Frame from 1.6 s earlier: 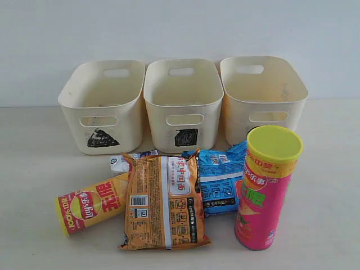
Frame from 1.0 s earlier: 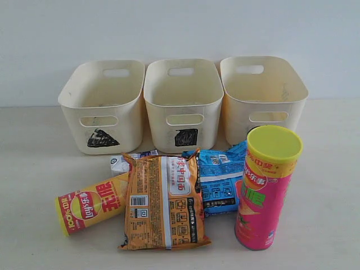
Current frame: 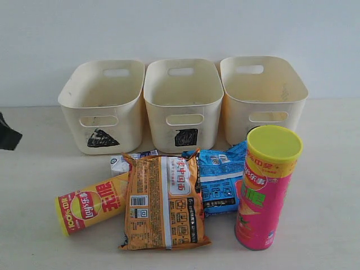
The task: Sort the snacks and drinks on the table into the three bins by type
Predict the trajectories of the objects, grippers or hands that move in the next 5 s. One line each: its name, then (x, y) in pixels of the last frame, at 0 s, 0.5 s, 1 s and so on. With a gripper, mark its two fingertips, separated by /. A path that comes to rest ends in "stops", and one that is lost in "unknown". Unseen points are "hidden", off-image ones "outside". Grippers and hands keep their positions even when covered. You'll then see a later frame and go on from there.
orange noodle packet: (164, 201) (164, 201) (164, 202) (165, 203) (168, 206) (172, 207) (177, 191) (189, 164) (191, 126) (193, 80) (216, 73)
robot's left gripper: (11, 141)/(13, 142) (74, 166)/(81, 178) (111, 158)/(139, 173) (126, 166)/(152, 179) (145, 166)/(172, 182) (159, 171)/(164, 176) (168, 157)/(170, 158) (181, 128)/(183, 127) (173, 90)/(174, 89) (180, 43)/(181, 41) (218, 9)/(219, 7)

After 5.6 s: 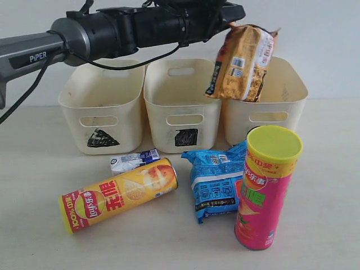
orange noodle packet: (243, 63) (261, 84) (273, 106) stops
robot's left gripper: (238, 16)/(247, 8) (238, 21)/(261, 2) (233, 21)/(235, 20) (214, 47)/(216, 47) (176, 68)/(179, 68) (164, 135)/(170, 136) (177, 168)/(219, 167) (177, 159)/(218, 160) (195, 164)/(236, 161) (196, 170)/(235, 167) (203, 168)/(243, 167)

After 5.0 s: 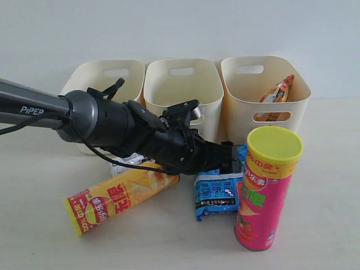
blue noodle packet: (228, 180) (231, 181) (238, 177) (245, 166) (261, 123) (278, 70) (267, 42) (264, 41) (266, 54) (271, 80) (261, 88)
robot's left gripper: (203, 168)/(243, 167) (204, 183)/(244, 183) (218, 184)/(240, 182) (229, 167)/(245, 164) (246, 145)/(261, 140) (258, 74)/(276, 66) (245, 37)/(264, 32) (250, 43)/(269, 41) (255, 50)/(273, 52) (248, 48)/(289, 59) (278, 9)/(315, 19)

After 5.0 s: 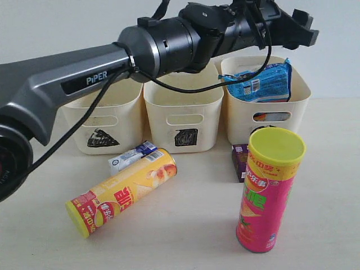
yellow chips can: (122, 192) (122, 192) (122, 192) (122, 192) (122, 192) (122, 192) (122, 192) (122, 192) (122, 193) (118, 185) (108, 126)
robot's left gripper: (278, 9)/(315, 19) (299, 48)/(301, 49) (263, 97)/(264, 98) (215, 121)/(217, 123) (162, 174)/(163, 176) (95, 172)/(104, 185) (88, 157)/(119, 194) (98, 179)/(125, 211) (108, 190)/(128, 211) (107, 181)/(125, 202) (91, 137)/(112, 157)

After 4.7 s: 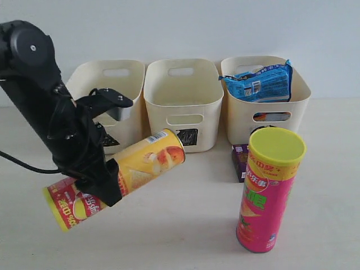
yellow chips can: (115, 178) (104, 91) (103, 43) (108, 39) (110, 55) (109, 80) (104, 111) stops
robot's left gripper: (100, 178)/(117, 200) (87, 103)/(113, 117) (88, 48)/(118, 57) (93, 52)/(121, 59) (99, 73)/(124, 80) (95, 75)/(130, 83) (96, 62)/(119, 67) (78, 45)/(81, 46) (111, 80)/(114, 81) (209, 145)/(215, 153) (218, 161)/(250, 223)

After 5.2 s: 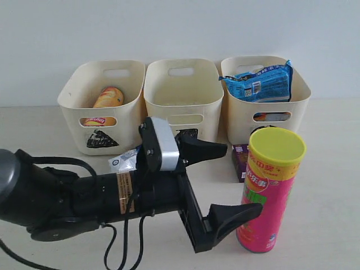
pink chips can: (268, 190) (269, 187) (269, 183) (263, 167) (239, 144) (171, 89) (112, 48) (95, 49) (110, 72) (112, 85) (120, 97)
robot's left gripper: (228, 153)/(260, 211) (242, 149)/(276, 193) (268, 157)/(304, 203) (278, 168)/(301, 196) (245, 127)/(275, 144) (166, 70)/(198, 88) (104, 38)/(137, 51) (86, 25)/(117, 30) (99, 53)/(127, 55) (75, 44)/(117, 46) (36, 44)/(39, 45)

